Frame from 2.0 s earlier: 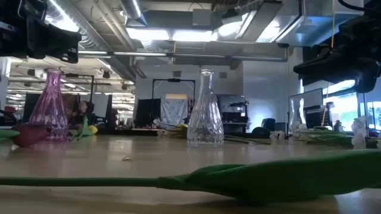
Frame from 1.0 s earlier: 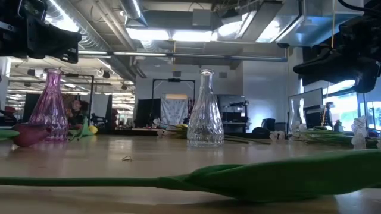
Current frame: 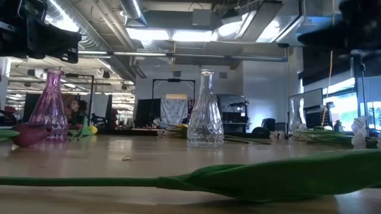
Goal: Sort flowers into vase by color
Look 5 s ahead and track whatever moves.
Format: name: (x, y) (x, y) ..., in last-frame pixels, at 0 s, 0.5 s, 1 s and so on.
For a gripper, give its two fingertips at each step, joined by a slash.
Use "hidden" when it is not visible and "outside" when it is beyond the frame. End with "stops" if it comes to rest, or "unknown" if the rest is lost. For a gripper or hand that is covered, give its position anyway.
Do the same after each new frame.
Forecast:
white flower bunch with grassy leaves: (364, 136) (364, 136) (364, 136) (371, 138) (370, 111) (307, 67) (230, 21) (210, 17) (209, 30) (206, 34) (202, 33)
robot's left gripper: (78, 38)/(78, 37) (78, 37)/(78, 37) (78, 37)/(78, 37) (78, 37)/(78, 37) (80, 38)/(80, 38) outside outside outside outside outside outside
robot's right gripper: (298, 41)/(297, 41) (301, 47)/(301, 48) outside/(371, 76) outside outside (277, 10)/(277, 11) outside outside outside outside (308, 42)/(307, 48)

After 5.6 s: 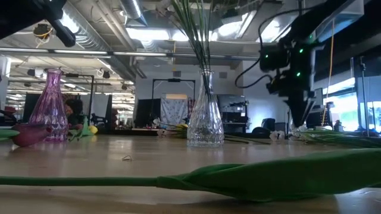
white flower bunch with grassy leaves: (318, 136) (315, 134) (281, 99) (234, 7) (227, 8) (220, 13) (213, 21) (209, 26) (205, 29) (199, 32) (194, 33)
robot's left gripper: outside outside outside outside outside outside outside outside outside outside (88, 6)/(88, 6)
robot's right gripper: (293, 124)/(297, 123) (299, 136)/(299, 136) (255, 79)/(255, 79) outside outside outside outside outside outside outside outside

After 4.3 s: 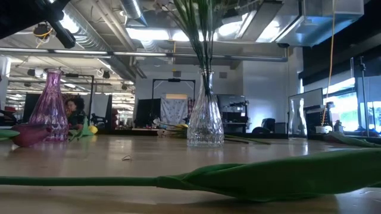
white flower bunch with grassy leaves: (202, 31) (194, 33) stops
white flower bunch with grassy leaves: (199, 133) (199, 133) (199, 133) (199, 133) (199, 133) (199, 133) (199, 133) (199, 133) (199, 133) (209, 134) (229, 98)
yellow tulip: (210, 134) (210, 134) (210, 134) (210, 134) (210, 134) (210, 134) (210, 134) (210, 134) (210, 134) (219, 135) (234, 133)
pink ribbed glass vase: (50, 110) (50, 110) (50, 110) (50, 110) (48, 110) (47, 110) (43, 110) (27, 108) (24, 108) stops
robot's left gripper: outside outside (89, 10)/(89, 10) (91, 16)/(91, 16) (93, 19)/(93, 19) (93, 20)/(93, 20) (99, 26)/(99, 26) outside outside outside outside
robot's right gripper: outside outside outside outside (191, 25)/(193, 27) outside (227, 10)/(228, 14) (217, 79)/(214, 79) (200, 118)/(198, 116) (230, 140)/(229, 140) (263, 98)/(263, 99)

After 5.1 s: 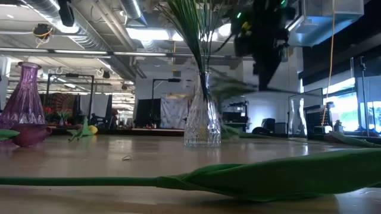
white flower bunch with grassy leaves: (192, 34) (192, 34) (192, 34) (192, 34) (193, 34) (195, 34) (208, 34) (213, 34) stops
white flower bunch with grassy leaves: (194, 34) (194, 34) (194, 34) (194, 34) (196, 34) (198, 34) (211, 34) (217, 34) stops
white flower bunch with grassy leaves: (233, 89) (245, 9) (232, 5) (229, 11) (224, 16) (218, 21) (218, 33) (223, 31) stops
clear ribbed glass vase: (202, 113) (202, 113) (202, 113) (202, 113) (203, 113) (204, 113) (213, 113) (218, 113) stops
robot's left gripper: outside outside outside outside outside outside (108, 1)/(108, 1) (108, 1)/(108, 1) (108, 1)/(108, 1) outside (114, 4)/(114, 4)
robot's right gripper: (262, 88)/(262, 88) (260, 10)/(260, 10) outside (235, 1)/(235, 1) (226, 8)/(226, 8) (220, 25)/(220, 25) (218, 62)/(217, 62) (228, 50)/(223, 53) (245, 53)/(232, 55) (272, 59)/(257, 58) (252, 101)/(245, 100)

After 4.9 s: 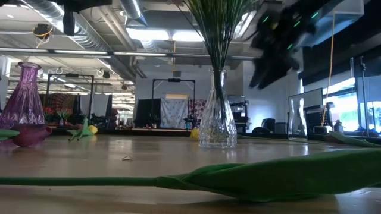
yellow tulip: (235, 136) (235, 136) (237, 116) (258, 53) (271, 58) (283, 62) (282, 81) (285, 87) stops
robot's left gripper: (112, 2)/(112, 2) (117, 6)/(117, 6) (116, 1)/(116, 1) outside outside outside outside (106, 28)/(106, 28) (99, 76)/(99, 76) (95, 109)/(95, 109) (92, 127)/(100, 127)
robot's right gripper: (259, 86)/(251, 85) (248, 136)/(242, 134) (236, 117)/(236, 117) (260, 53)/(260, 53) (270, 60)/(270, 60) (280, 65)/(281, 65) (277, 73)/(280, 72) (280, 59)/(286, 58) (286, 14)/(289, 15) outside outside

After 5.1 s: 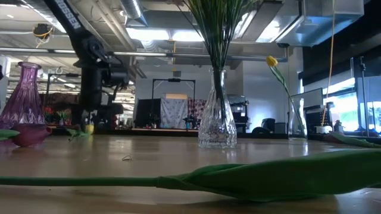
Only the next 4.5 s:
yellow tulip: (82, 131) (79, 131) hidden hidden hidden hidden hidden hidden hidden (286, 49)
robot's left gripper: (86, 132)/(94, 132) (79, 124)/(87, 124) (82, 136)/(88, 136) (136, 75)/(136, 75) outside outside outside outside outside outside
robot's right gripper: outside outside outside/(283, 1) outside outside outside outside outside (280, 14)/(280, 14) (278, 30)/(278, 30)

